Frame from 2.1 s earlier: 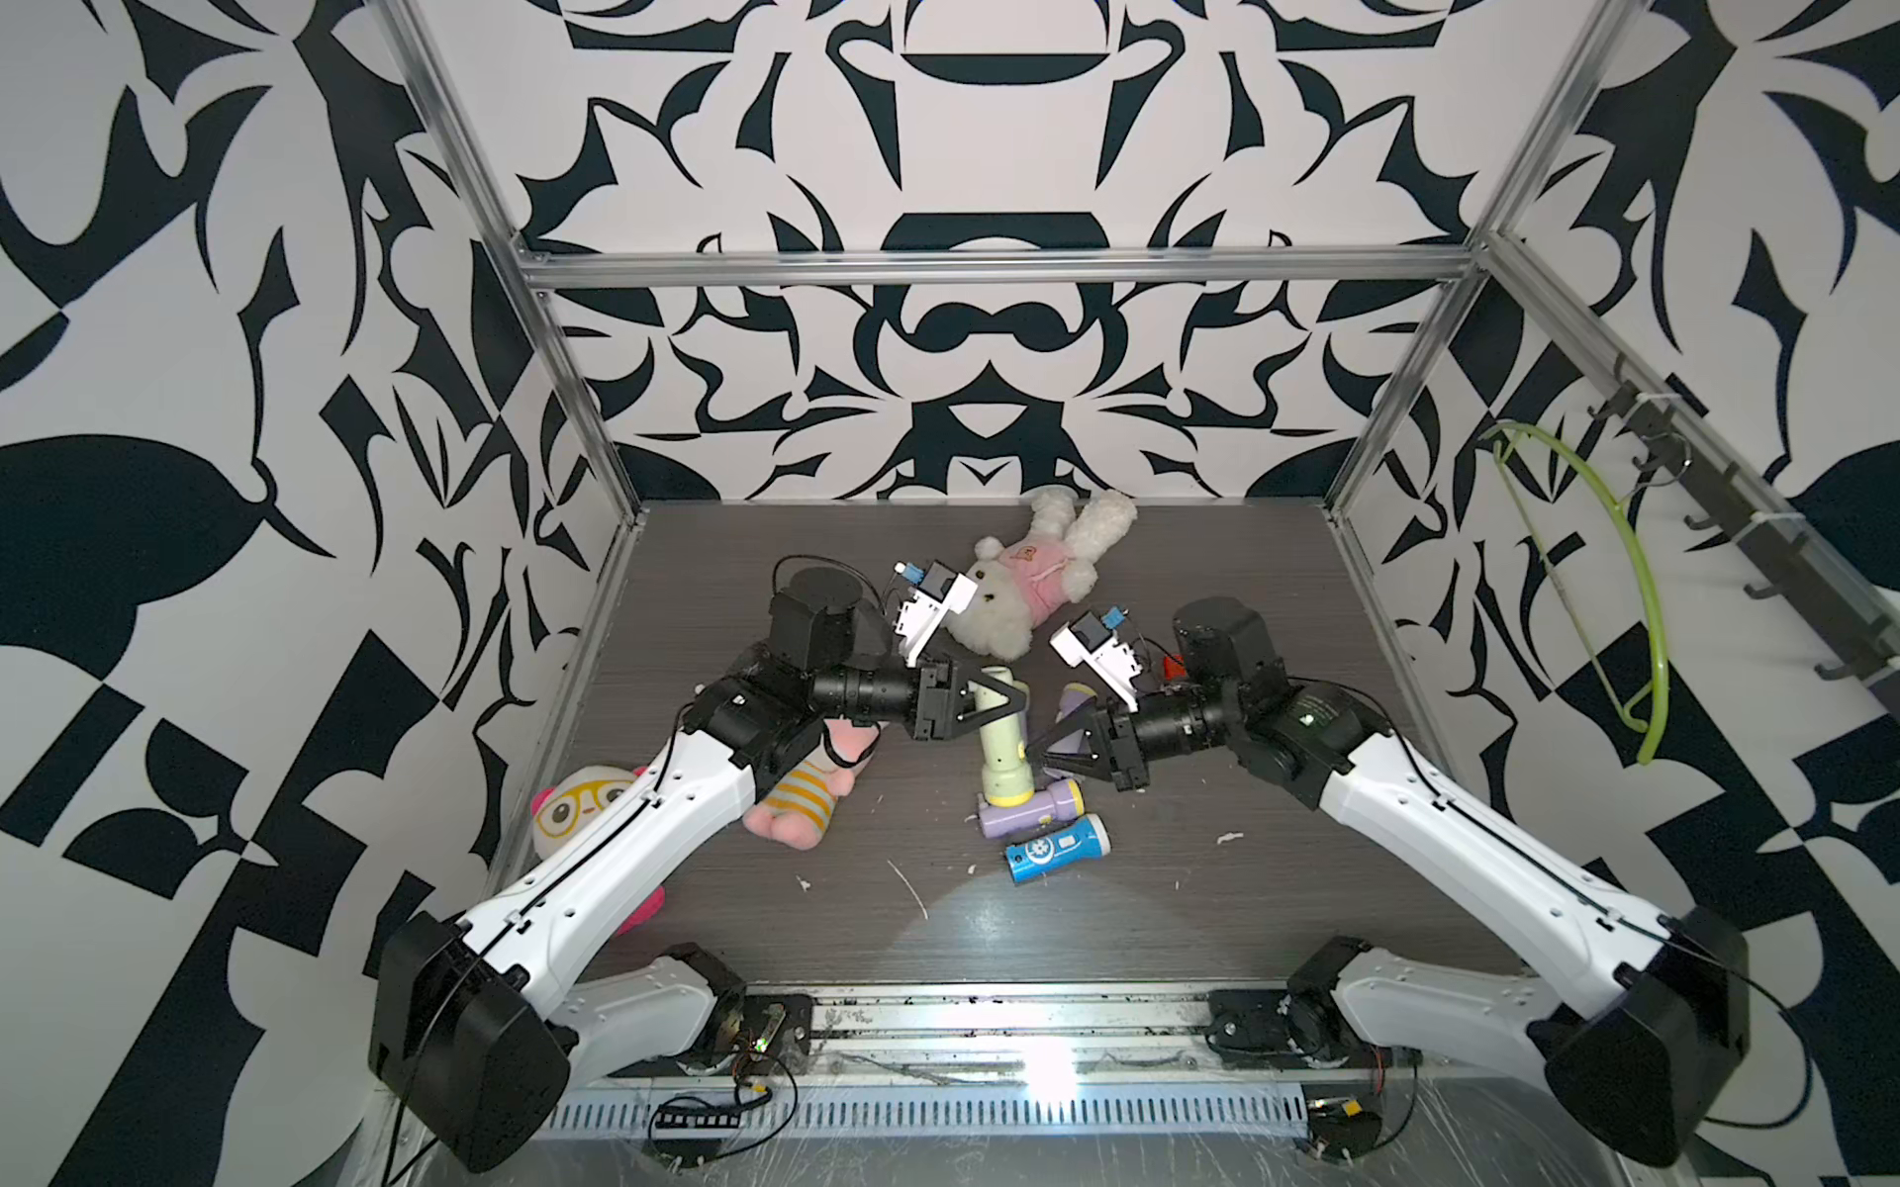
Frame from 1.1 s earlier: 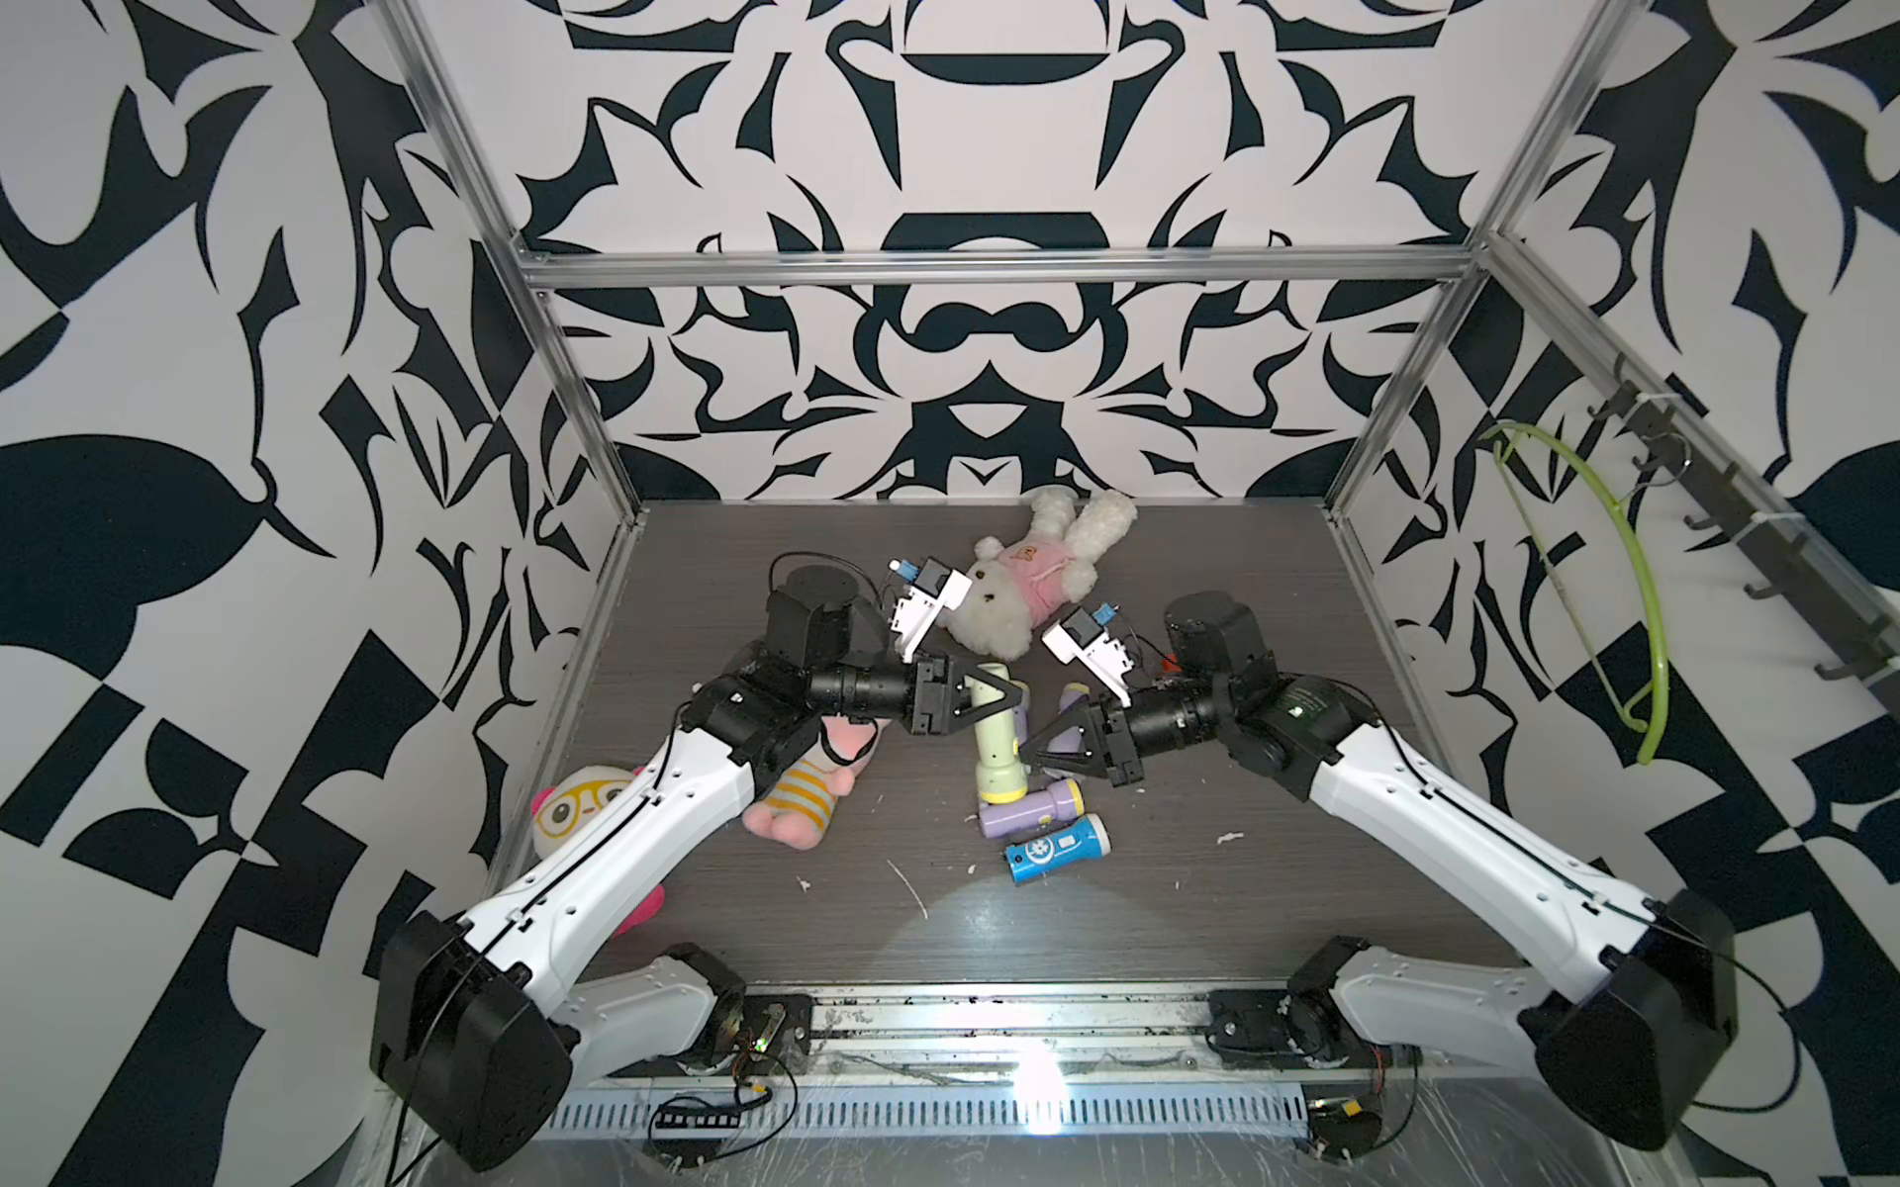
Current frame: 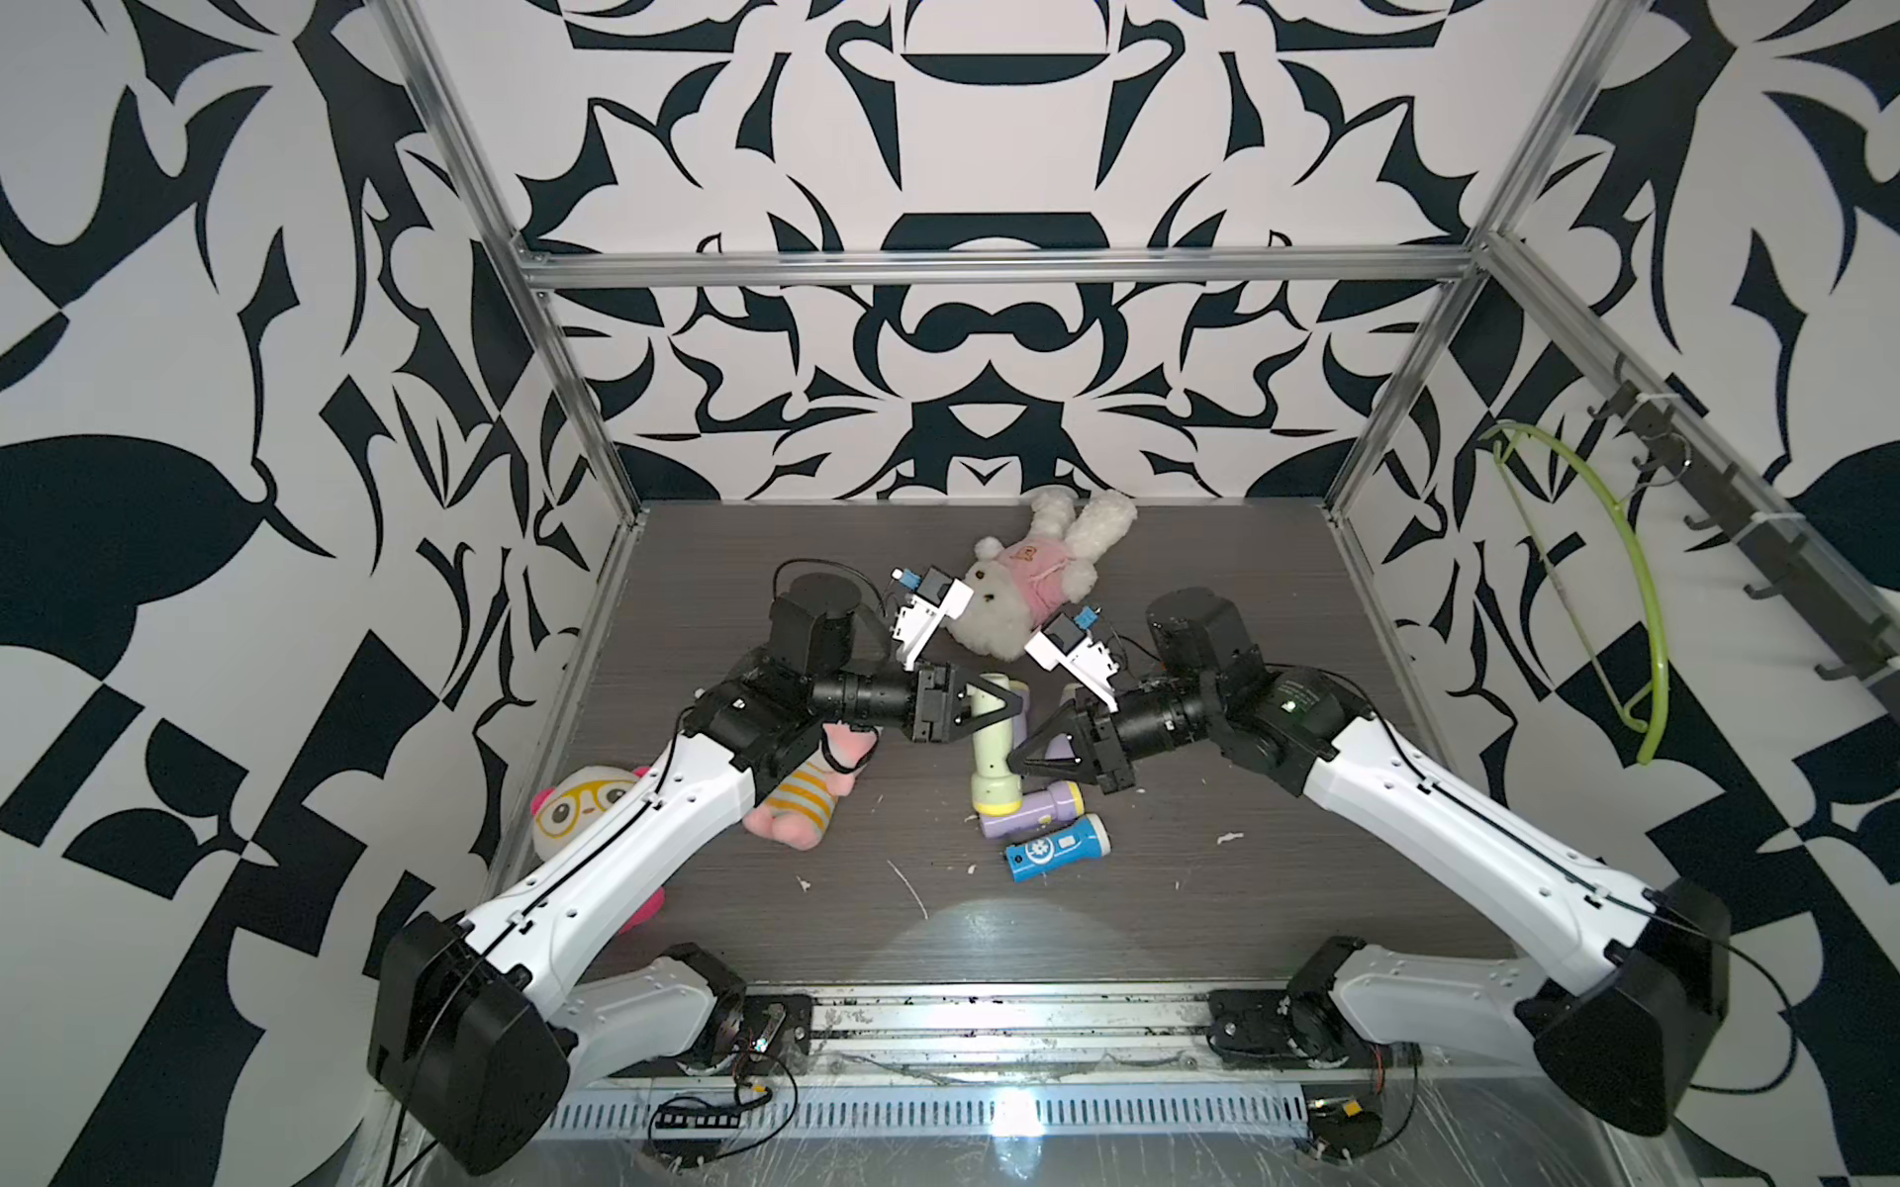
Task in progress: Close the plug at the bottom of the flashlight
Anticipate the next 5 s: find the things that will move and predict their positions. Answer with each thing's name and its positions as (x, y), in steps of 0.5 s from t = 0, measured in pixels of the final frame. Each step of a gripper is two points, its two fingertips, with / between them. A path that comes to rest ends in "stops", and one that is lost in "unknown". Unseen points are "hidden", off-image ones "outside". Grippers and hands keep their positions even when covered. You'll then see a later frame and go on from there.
pale green flashlight: (994, 745) (994, 745) (992, 745) (986, 740) (985, 734) (986, 737) (990, 727) (991, 713) (989, 702) stops
right gripper: (1009, 757)/(1018, 769) (1018, 763)/(1027, 775) (1013, 763)/(1022, 775) (1007, 759)/(1016, 771) (1008, 736)/(1014, 748) (1039, 711)/(1037, 749) (1006, 762)/(1006, 798) (971, 772)/(977, 792) (963, 752)/(969, 770) stops

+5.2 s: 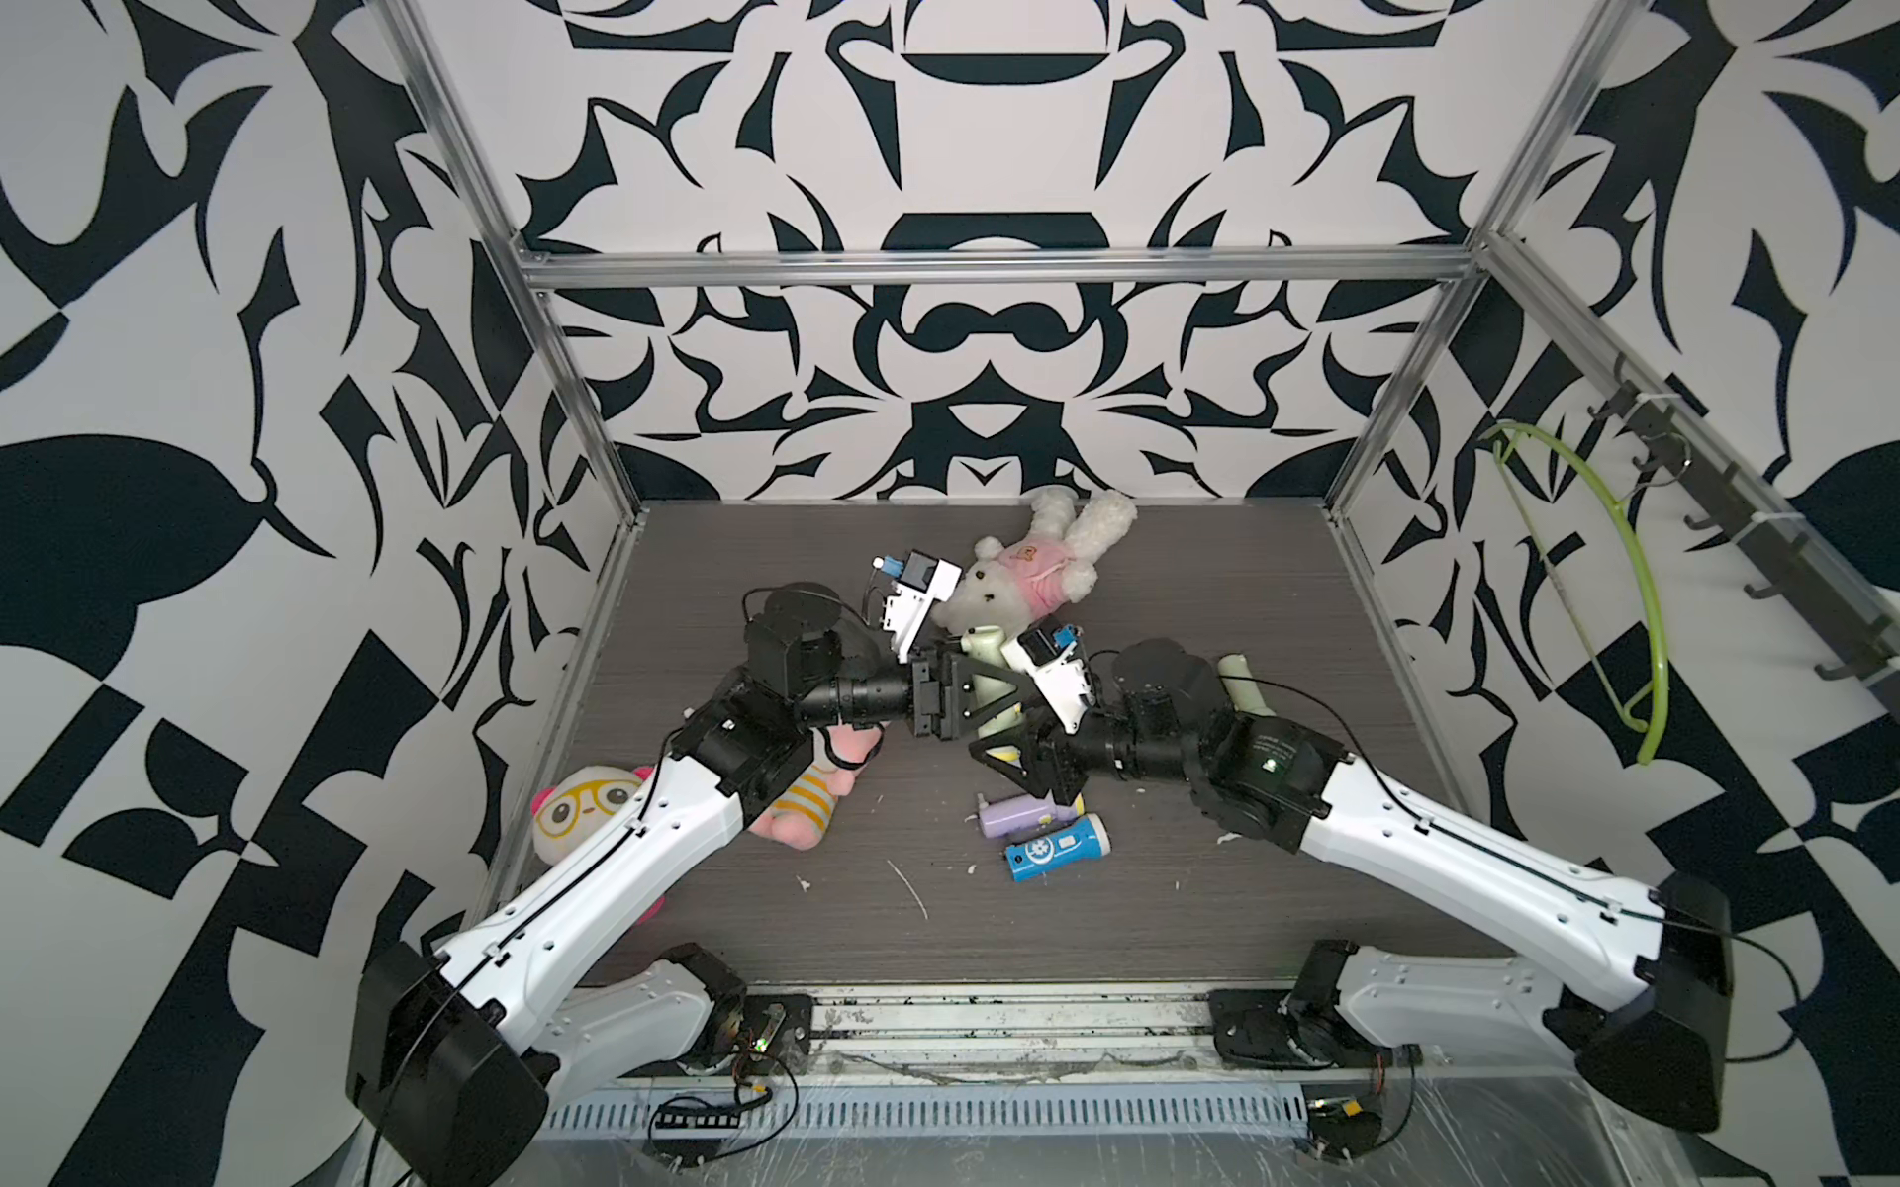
pale green flashlight: (992, 694) (1000, 684) (994, 677) (977, 672) (969, 680) stops
left gripper: (1018, 680)/(1015, 706) (1025, 675)/(1022, 696) (1016, 672)/(1009, 688) (998, 678)/(985, 693) (994, 701)/(970, 690) (983, 704)/(958, 688) stops
right gripper: (968, 742)/(974, 757) (970, 729)/(979, 748) (981, 728)/(992, 747) (997, 735)/(1006, 750) (1031, 643)/(1038, 653) (992, 646)/(1000, 655) (975, 653)/(984, 662) (971, 651)/(980, 660) (971, 653)/(980, 661) (979, 656)/(988, 665) (992, 661)/(1001, 670)

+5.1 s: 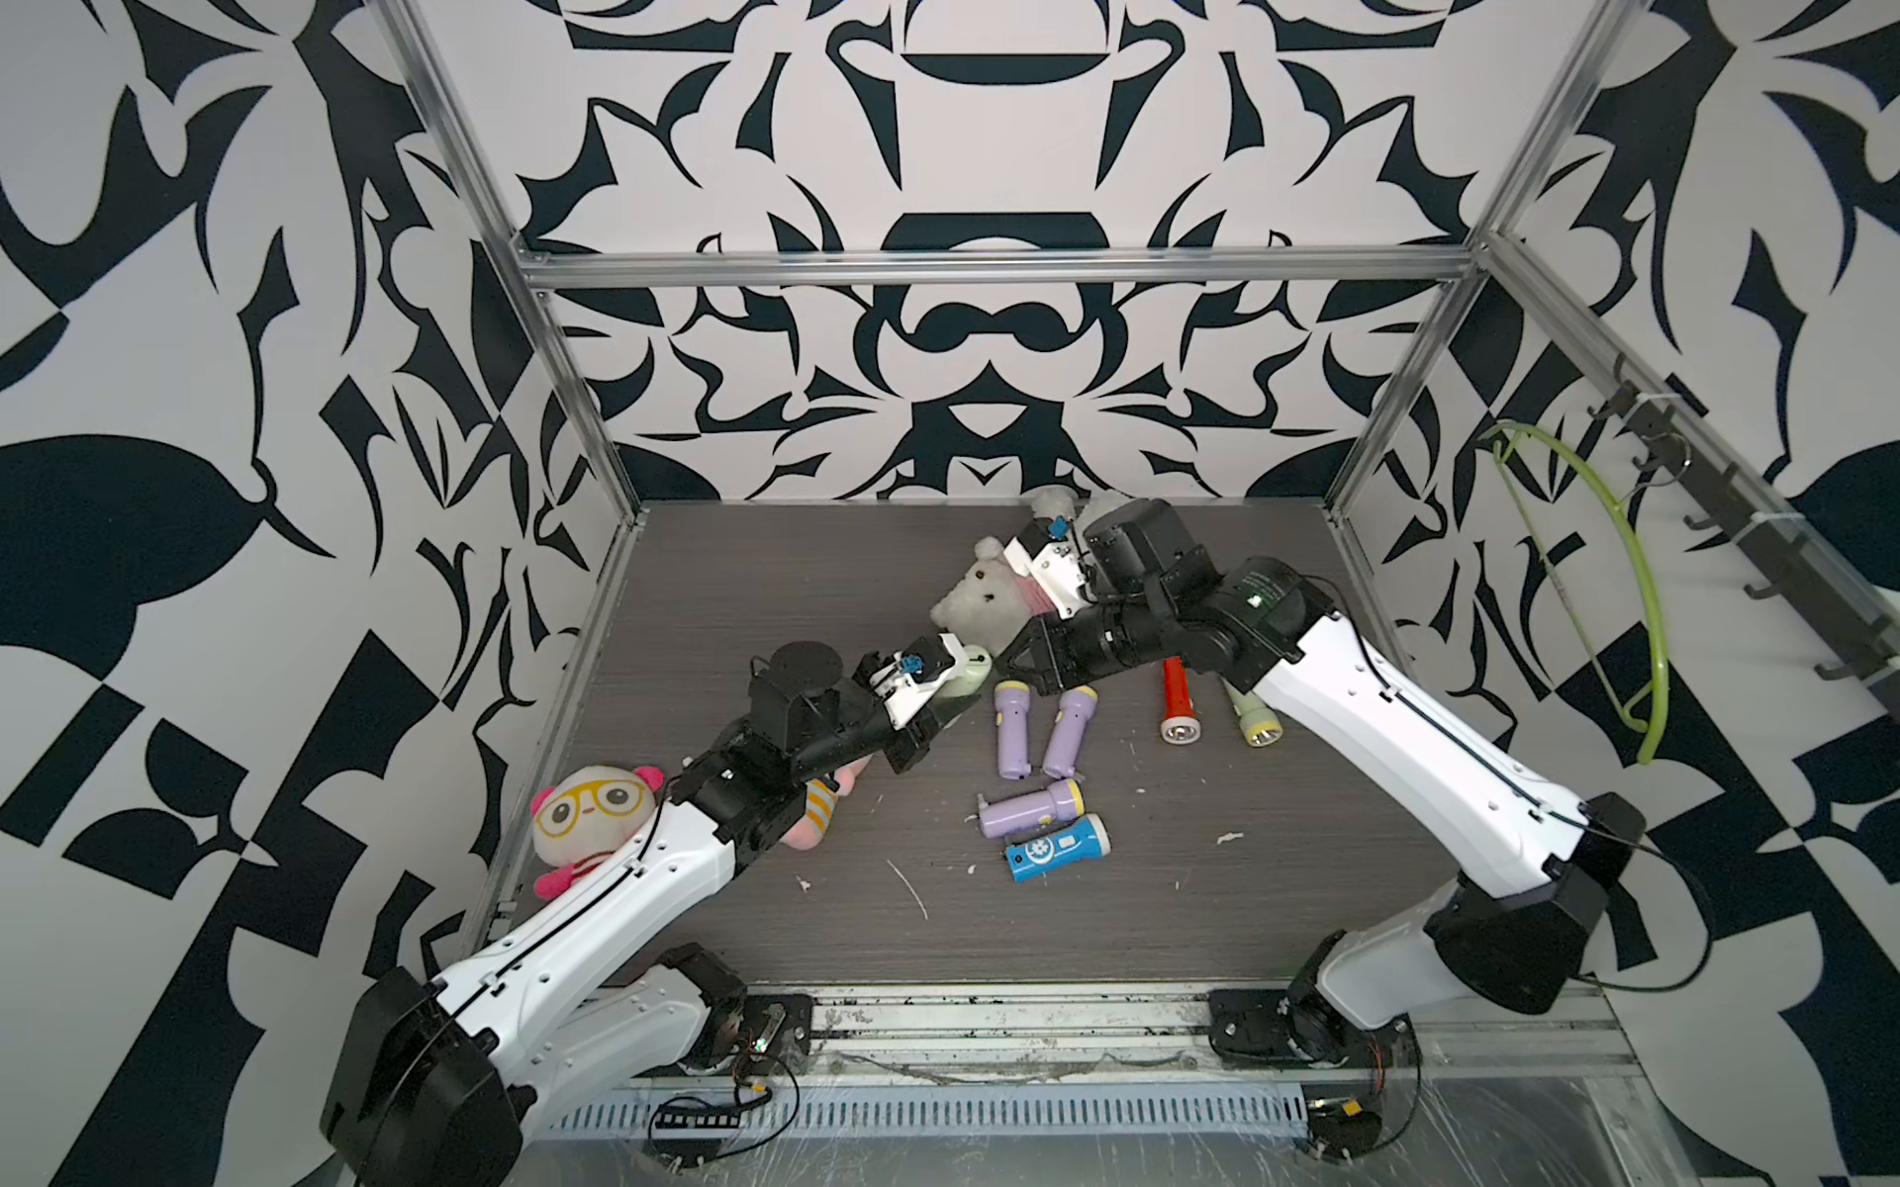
pale green flashlight: (956, 680) (974, 644) (1024, 599) (1063, 623) (1072, 620) (1089, 624) (1125, 642) (1134, 665) (1128, 680) (1140, 688) (1146, 693)
left gripper: (980, 697)/(956, 683) (997, 653)/(980, 662) (1051, 593)/(1045, 608) (1087, 620)/(1081, 635) (1094, 616)/(1088, 632) (1090, 618)/(1084, 636) (1069, 634)/(1061, 652) (1043, 642)/(1034, 662) stops
right gripper: (994, 662)/(1003, 671) (1078, 671)/(1087, 688) (1092, 685)/(1107, 709) (1045, 677)/(1069, 706) (1042, 665)/(1069, 694) (1061, 667)/(1091, 692) (1101, 686)/(1133, 701) (1117, 713)/(1152, 718) (1113, 726)/(1149, 726) (1123, 727)/(1159, 727) (1126, 727)/(1166, 727)

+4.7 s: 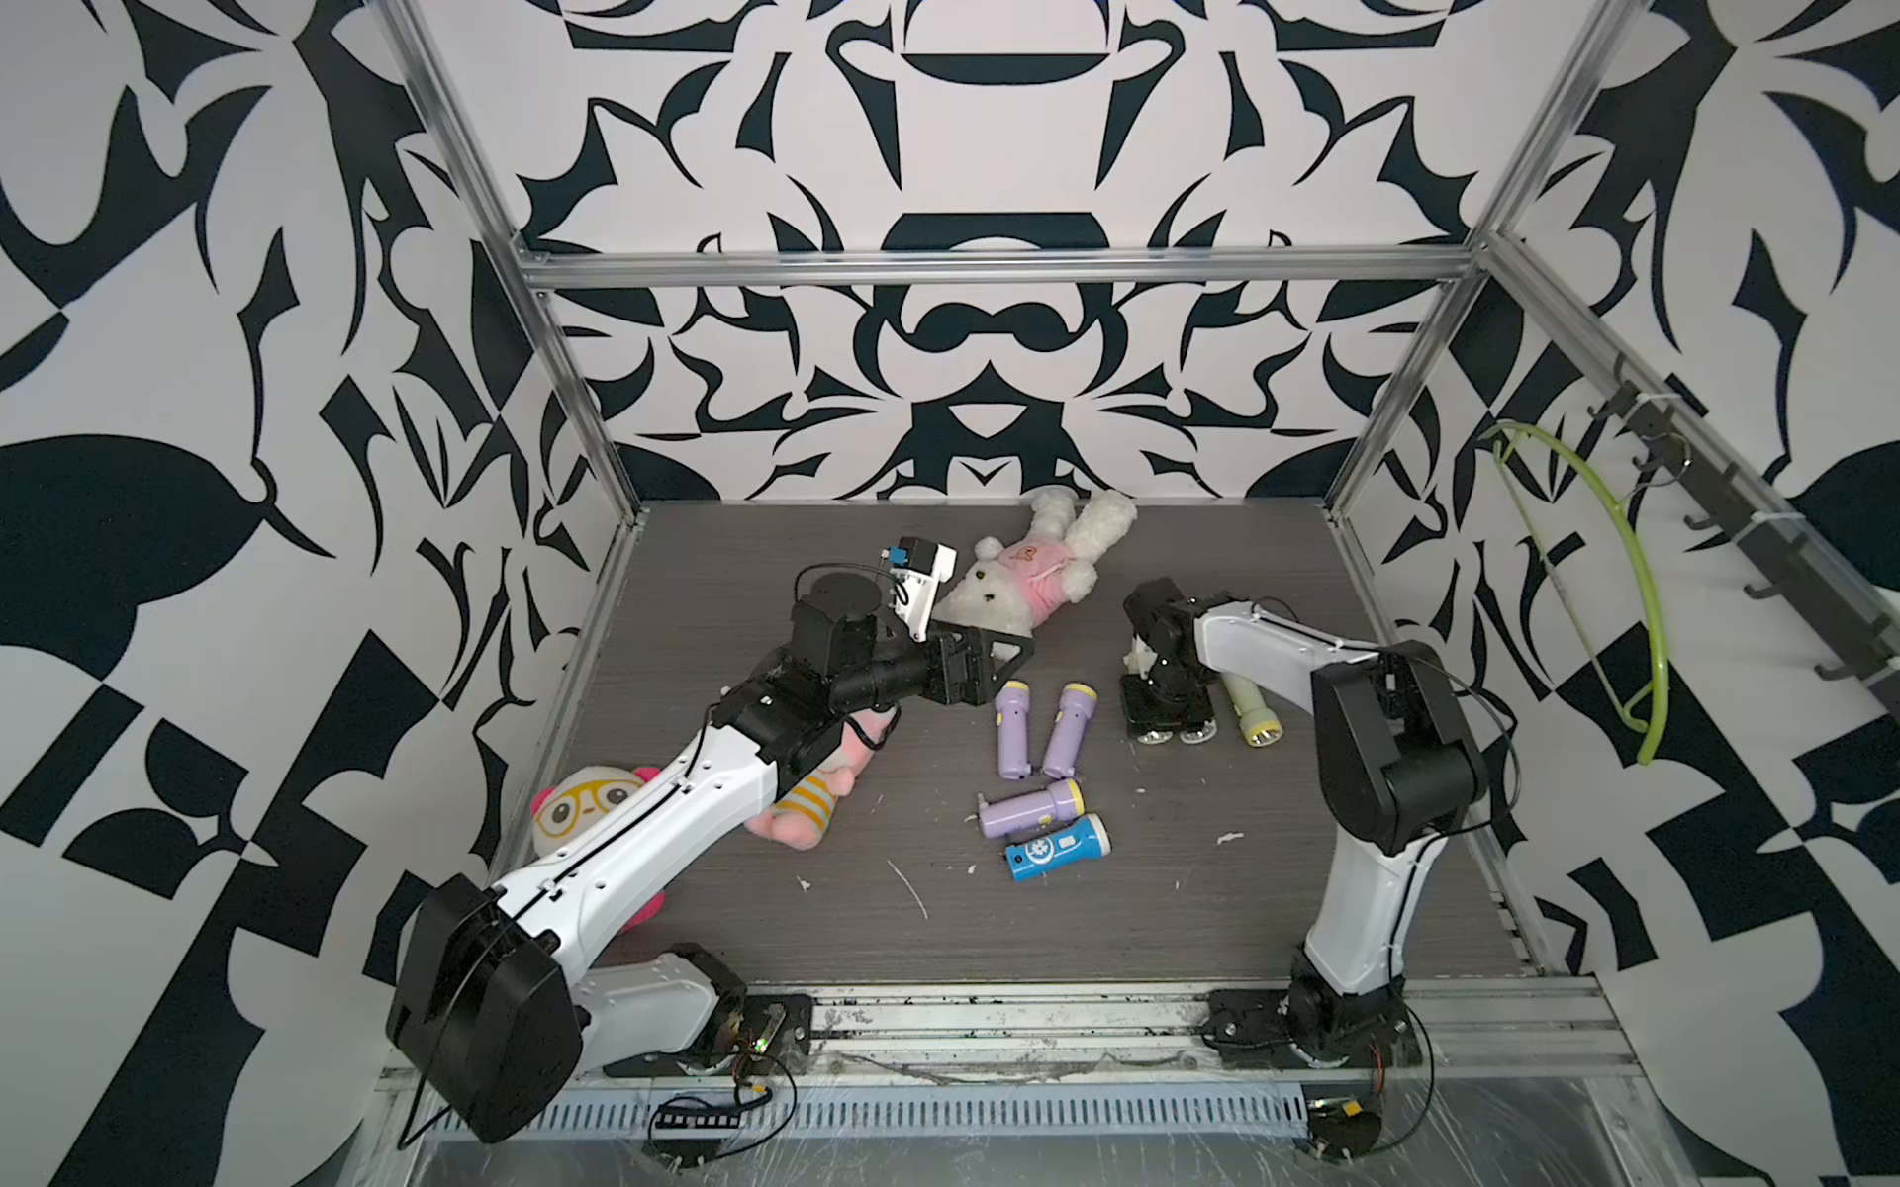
purple flashlight: (1069, 730) (1069, 730) (1069, 730) (1069, 730) (1069, 730) (1069, 732) (1077, 739) (1098, 752) (1119, 766) (1134, 775) (1134, 775)
blue flashlight: (1057, 849) (1057, 849) (1057, 849) (1057, 849) (1057, 849) (1057, 849) (1057, 854) (1058, 868) (1059, 882) stops
left gripper: (1033, 644)/(1024, 665) (1033, 644)/(1024, 665) (1033, 644)/(1024, 665) (1030, 644)/(1021, 665) (1027, 671)/(1021, 691) (1036, 678)/(1029, 699) (1042, 693)/(1028, 713) (1042, 720)/(1014, 738) (1042, 747)/(1000, 763) (1033, 775)/(983, 783) (1018, 800)/(968, 811)
right gripper: (1128, 727)/(1164, 727) (1125, 727)/(1167, 727) (1122, 709)/(1170, 712) (1104, 706)/(1146, 709) (1048, 730)/(1089, 733) (1050, 736)/(1089, 735) (1060, 744)/(1098, 742) (1081, 758)/(1119, 757) (1103, 772)/(1139, 772) (1119, 783)/(1155, 783) (1117, 783)/(1153, 783)

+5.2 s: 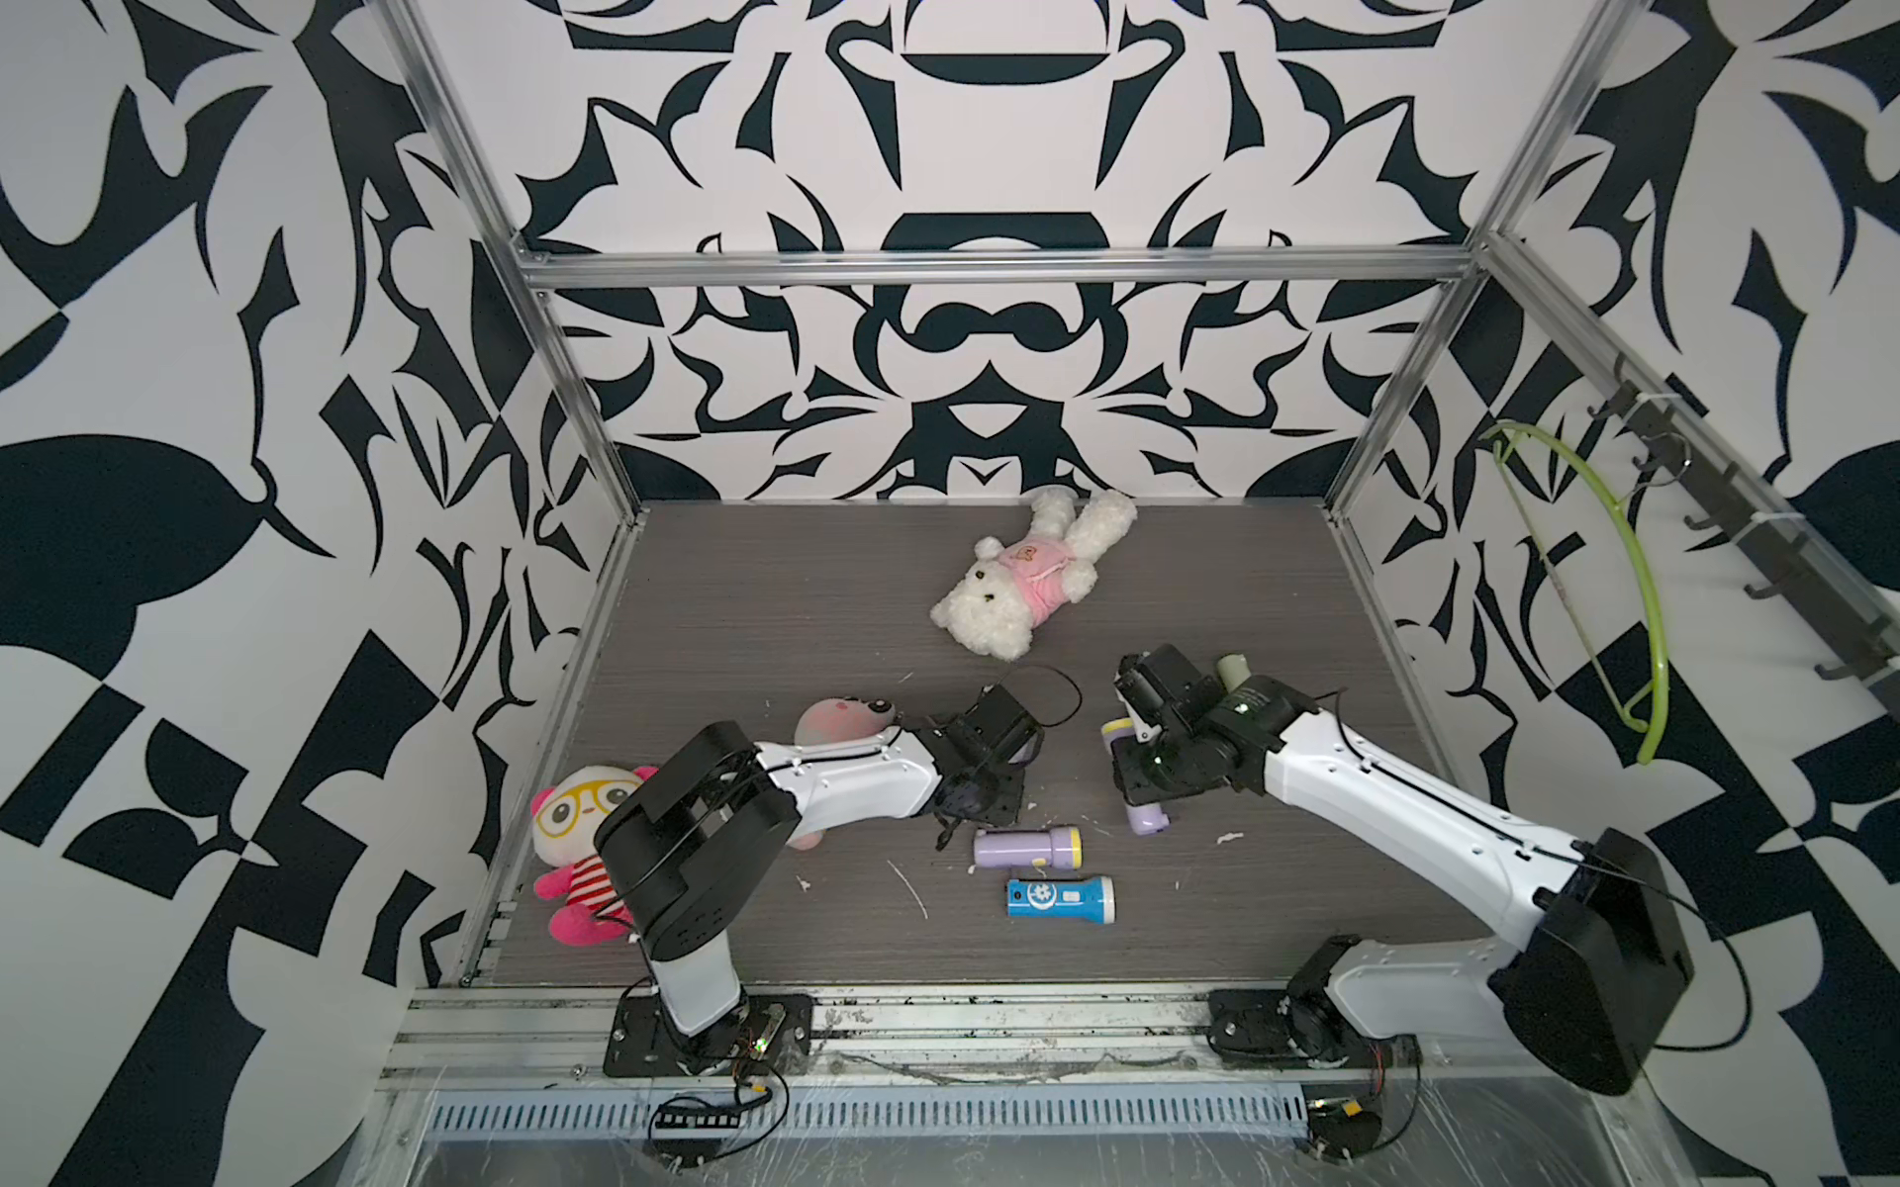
purple flashlight: (1134, 775) (1134, 798) (1066, 745) (1053, 744) (1059, 742) stops
left gripper: (1012, 810)/(962, 822) (997, 834)/(947, 843) (994, 825)/(953, 834) (1019, 772)/(984, 785) (1050, 722)/(1029, 742) (1064, 714)/(1038, 732) (1073, 700)/(1044, 719) (1068, 679)/(1040, 702) (1052, 656)/(1034, 680) (1050, 711)/(1035, 737) (1063, 766)/(1044, 792)
right gripper: (1116, 783)/(1152, 783) (1116, 807)/(1155, 807) (1045, 748)/(1084, 745) (1039, 735)/(1076, 739) (1079, 731)/(1096, 750) (1095, 771)/(1107, 794) (1081, 778)/(1093, 802) (1066, 773)/(1078, 797) (1054, 726)/(1070, 757) (1055, 688)/(1071, 717) (1054, 683)/(1073, 704)

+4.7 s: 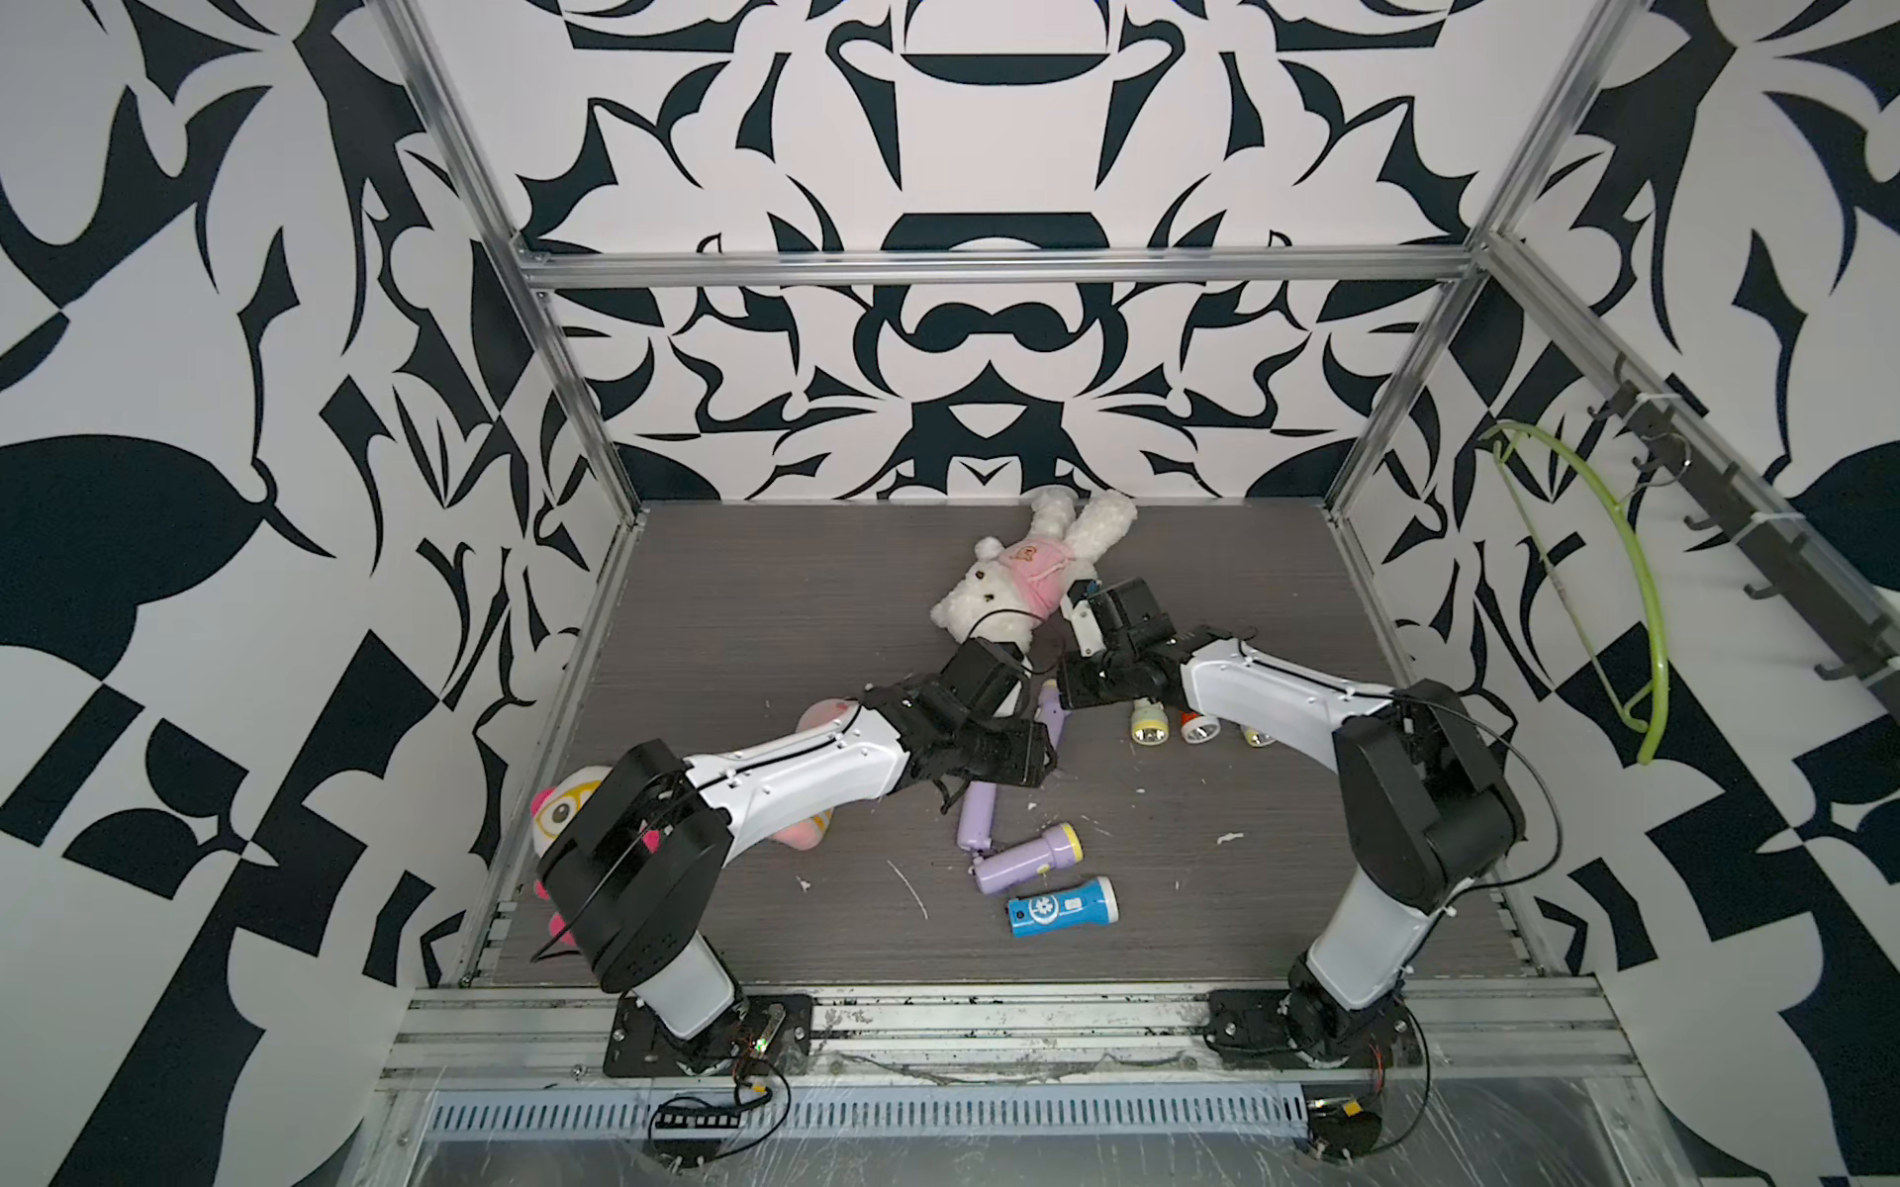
purple flashlight: (980, 798) (980, 798) (980, 798) (956, 797) (923, 797) stops
left gripper: (1054, 754)/(1036, 780) (1069, 775)/(1049, 800) (1084, 795)/(1063, 819) (1045, 740)/(1027, 764) (1048, 726)/(1032, 751) (1062, 743)/(1043, 770) (1066, 720)/(1042, 743) (1059, 688)/(1036, 711) (1050, 686)/(1029, 709) (1069, 726)/(1034, 741) (1071, 737)/(1024, 739)
right gripper: (1057, 683)/(1072, 706) (1053, 683)/(1073, 703) (1048, 683)/(1075, 700) (1058, 703)/(1078, 725) (1067, 709)/(1081, 733) (1081, 719)/(1091, 743) (1087, 740)/(1096, 766) (1083, 743)/(1096, 771) (1088, 728)/(1105, 758) (1130, 709)/(1143, 742) (1129, 709)/(1143, 742)

